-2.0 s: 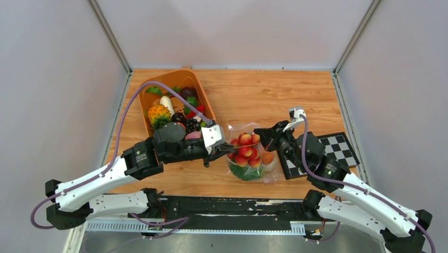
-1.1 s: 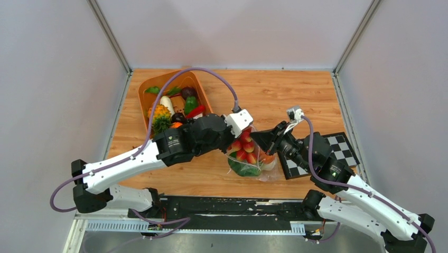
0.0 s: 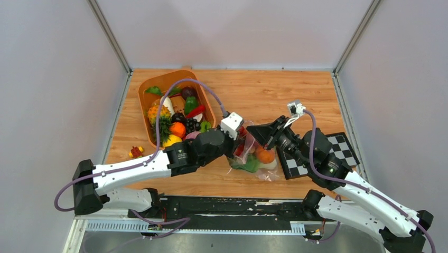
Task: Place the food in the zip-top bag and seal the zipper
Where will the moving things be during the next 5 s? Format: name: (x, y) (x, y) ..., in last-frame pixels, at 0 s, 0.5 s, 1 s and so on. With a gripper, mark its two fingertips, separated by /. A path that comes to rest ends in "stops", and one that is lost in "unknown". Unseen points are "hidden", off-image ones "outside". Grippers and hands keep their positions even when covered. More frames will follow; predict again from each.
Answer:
clear zip-top bag of toy food: (253, 152) (262, 152) (243, 152) stops
red chili pepper: (196, 111) (196, 111) (196, 111) (196, 111) hidden (196, 111) (196, 111) hidden (192, 101) hidden hidden
robot's left gripper: (242, 138)/(242, 138) (251, 137)/(251, 137) (239, 122)/(254, 136) (208, 104)/(228, 117) (181, 102)/(201, 105) (182, 102)/(200, 103) (190, 108)/(206, 113) (194, 108)/(201, 111) (188, 101)/(191, 102) (183, 98)/(197, 102) (188, 97)/(196, 100)
robot's right gripper: (248, 127)/(248, 127) (254, 123)/(254, 123) (256, 124)/(257, 124) stops

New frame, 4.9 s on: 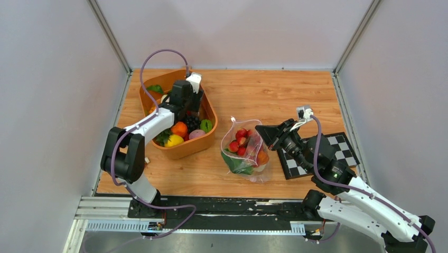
clear zip-top bag of toy food: (245, 150) (244, 150) (244, 150) (244, 150) (244, 150) (244, 150) (246, 149) (247, 150) (247, 150) (243, 150) (232, 150)
red chili pepper: hidden (183, 109) (195, 98) (220, 120) (233, 137) (235, 143) (238, 147) (241, 151) (241, 152) (238, 151) (230, 148)
robot's left gripper: (186, 99)/(198, 102) (181, 92)/(185, 93) (182, 83)/(186, 85) (223, 115)/(225, 119) (238, 134)/(240, 138) (234, 128)/(239, 135) (230, 124)/(240, 136) (219, 119)/(232, 133) (223, 131)/(229, 138) (229, 136)/(229, 136) (233, 129)/(233, 129)
robot's right gripper: (257, 126)/(257, 126) (256, 126)/(256, 126) (254, 126)/(255, 126) (252, 126)/(252, 126) (252, 126)/(253, 126) (252, 127)/(252, 127) (253, 127)/(253, 127) (253, 127)/(253, 126) (254, 126)/(254, 126) (249, 132)/(249, 132) (240, 146)/(242, 140)

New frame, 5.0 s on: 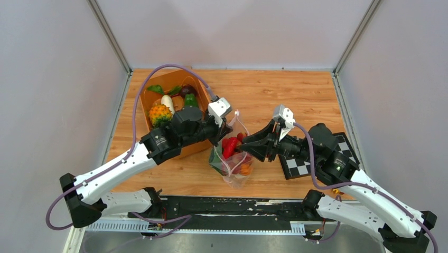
clear zip-top bag of toy food: (232, 150) (234, 152) (234, 154) (236, 162) (234, 161) (234, 159) (234, 158) (235, 157) stops
robot's left gripper: (233, 129)/(233, 129) (233, 131)/(233, 131) (237, 135)/(237, 135) (243, 134)/(243, 134) (243, 133)/(243, 133) (242, 131)/(242, 131) (243, 130)/(243, 130) (243, 129)/(243, 129) (237, 113)/(245, 133) (236, 104)/(245, 127) (242, 107)/(251, 130)
robot's right gripper: (240, 146)/(242, 140) (259, 124)/(264, 118) (257, 125)/(265, 114) (253, 142)/(254, 125) (256, 148)/(257, 128) (248, 148)/(250, 132) (247, 139)/(249, 132) (249, 135)/(249, 134) stops

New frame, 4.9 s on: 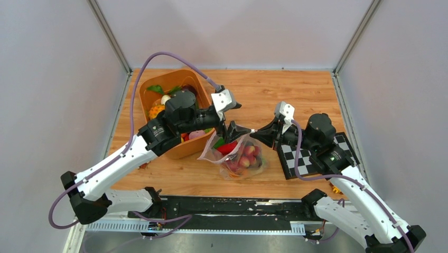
red chili pepper: (227, 147) (227, 147) (227, 147) (227, 147) (226, 146) (226, 145) (229, 145) (235, 146) stops
robot's left gripper: (242, 107)/(251, 130) (249, 110)/(254, 132) (251, 122)/(253, 134) (254, 129)/(255, 135) (253, 130)/(254, 133) (254, 130)/(254, 131) (251, 131)/(251, 132) (243, 133)/(243, 134) (246, 134)/(246, 134) (248, 135)/(248, 135) (243, 134)/(243, 135)
robot's right gripper: (250, 134)/(251, 133) (250, 134)/(251, 133) (250, 134)/(251, 134) (250, 134)/(251, 134) (250, 134)/(251, 134) (251, 134)/(251, 134) (252, 134)/(252, 134) (254, 135)/(254, 134) (249, 144)/(254, 127) (248, 136)/(249, 133) (252, 133)/(253, 132)

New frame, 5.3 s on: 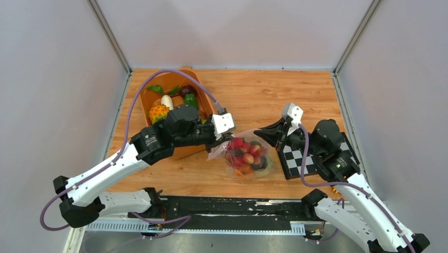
robot's left gripper: (232, 136)/(232, 136) (223, 135)/(223, 136) (222, 136)/(222, 137) (231, 135)/(231, 136) (232, 136)/(232, 136) (233, 135)/(233, 135) (223, 133)/(224, 133) (220, 129)/(220, 129) (215, 122)/(223, 134) (211, 120)/(220, 136) (219, 116)/(224, 133)
robot's right gripper: (255, 130)/(256, 129) (265, 124)/(266, 123) (261, 130)/(268, 120) (246, 135)/(249, 118) (239, 140)/(240, 131) (242, 136)/(242, 135) (244, 132)/(245, 131) stops

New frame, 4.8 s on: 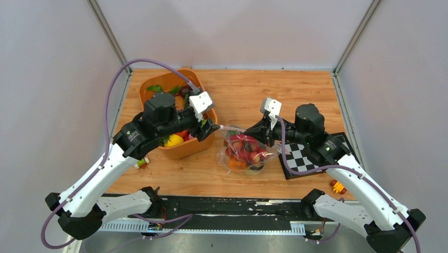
clear zip-top bag of toy food: (246, 150) (246, 150) (246, 150) (246, 150) (246, 150) (247, 148) (248, 146) (250, 140) (253, 108) (253, 130) (248, 153)
red chili pepper: (241, 138) (241, 138) (241, 138) (241, 139) (241, 139) (242, 137) (244, 134) (247, 128) (252, 96) (246, 134) (243, 168)
robot's left gripper: (211, 110)/(220, 127) (224, 125)/(226, 133) (222, 125)/(224, 131) (221, 128)/(222, 129) (221, 129)/(221, 131) (220, 127)/(221, 131) (211, 117)/(221, 137) (193, 115)/(209, 132) (203, 125)/(216, 141) (204, 130)/(218, 145) (205, 132)/(218, 146)
robot's right gripper: (245, 131)/(245, 131) (245, 132)/(245, 131) (245, 132)/(245, 132) (245, 132)/(245, 132) (244, 133)/(244, 132) (243, 134)/(243, 133) (245, 133)/(245, 133) (254, 120)/(254, 120) (254, 84)/(255, 83) (242, 130)/(242, 129) (238, 152)/(239, 150)

